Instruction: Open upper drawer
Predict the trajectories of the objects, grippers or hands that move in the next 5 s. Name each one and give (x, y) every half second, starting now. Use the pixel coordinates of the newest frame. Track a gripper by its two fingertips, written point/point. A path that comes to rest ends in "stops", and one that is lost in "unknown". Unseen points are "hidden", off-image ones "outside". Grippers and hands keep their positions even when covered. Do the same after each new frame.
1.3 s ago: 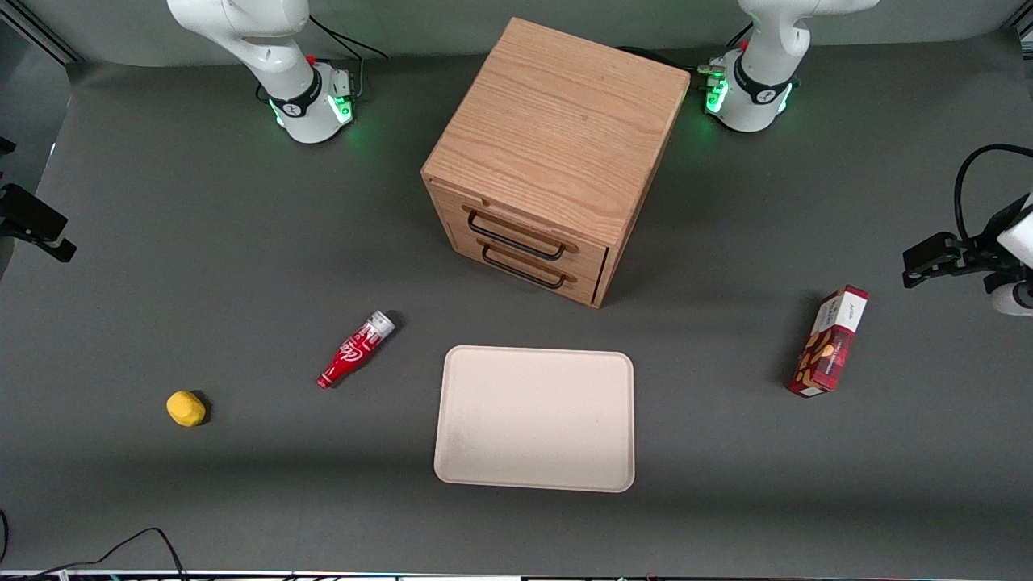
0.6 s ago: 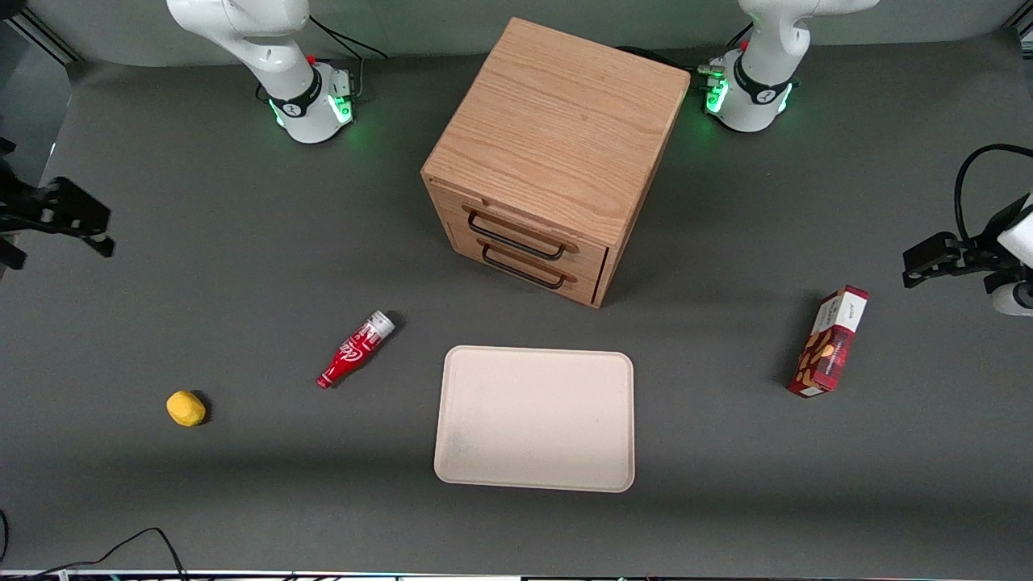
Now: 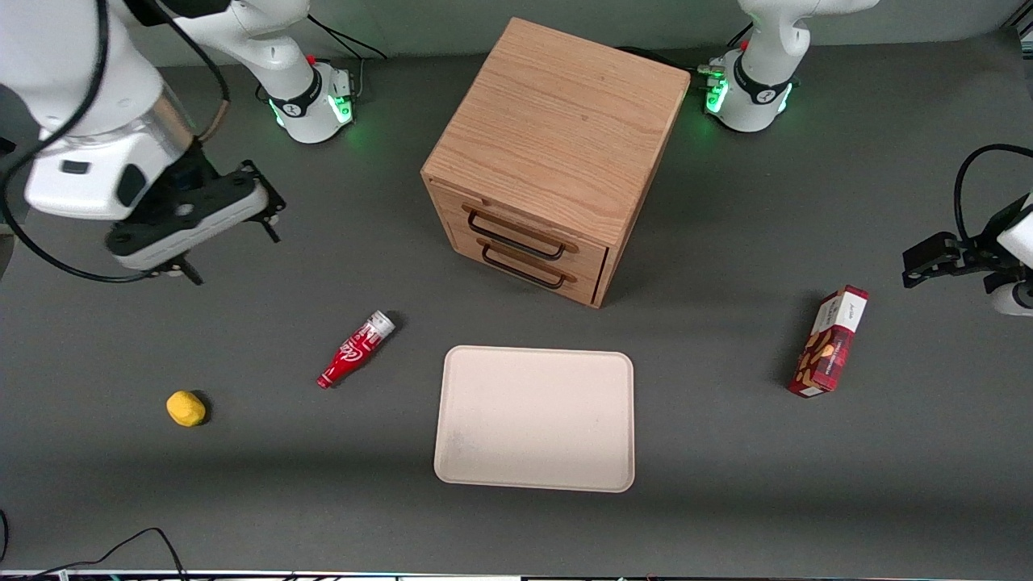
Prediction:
upper wooden drawer with black handle: (552, 163) (552, 163) (552, 163) (552, 163) (552, 163) (552, 163) (549, 171) (535, 200) (515, 240) (495, 281) (498, 287)
gripper: (203, 279)/(273, 240) (345, 290)/(393, 240) (440, 298)/(471, 243) (464, 302)/(489, 250) (493, 298)/(516, 249) (499, 281)/(519, 234) (494, 292)/(515, 246) (477, 321)/(500, 274) (431, 373)/(460, 327) (403, 411)/(437, 366) (401, 416)/(436, 370)

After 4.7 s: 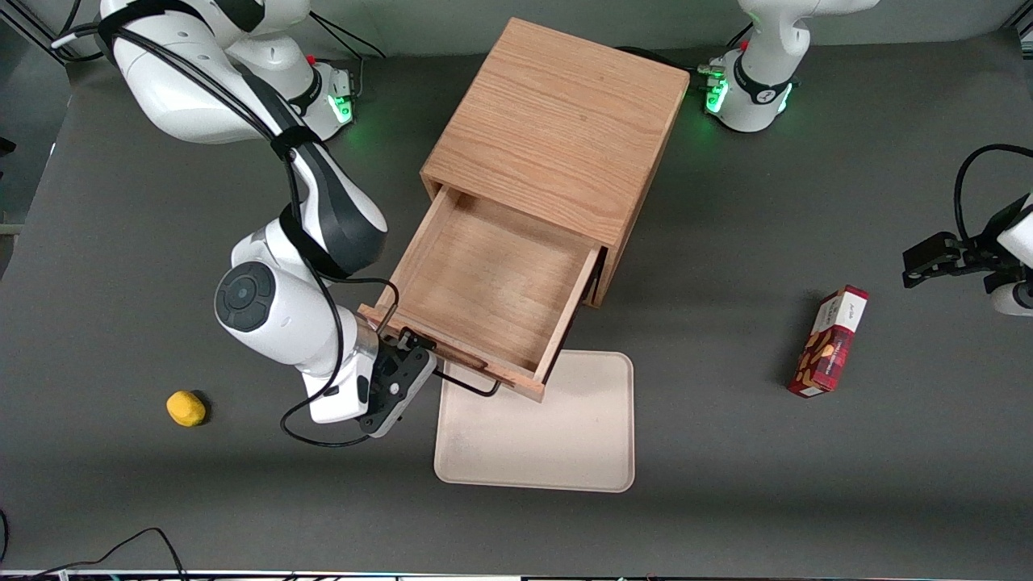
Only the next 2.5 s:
gripper: (399, 416)/(433, 370) (403, 407)/(444, 365) (340, 378)/(395, 339) (84, 328)/(155, 308) (15, 239)/(89, 240) outside/(60, 235)

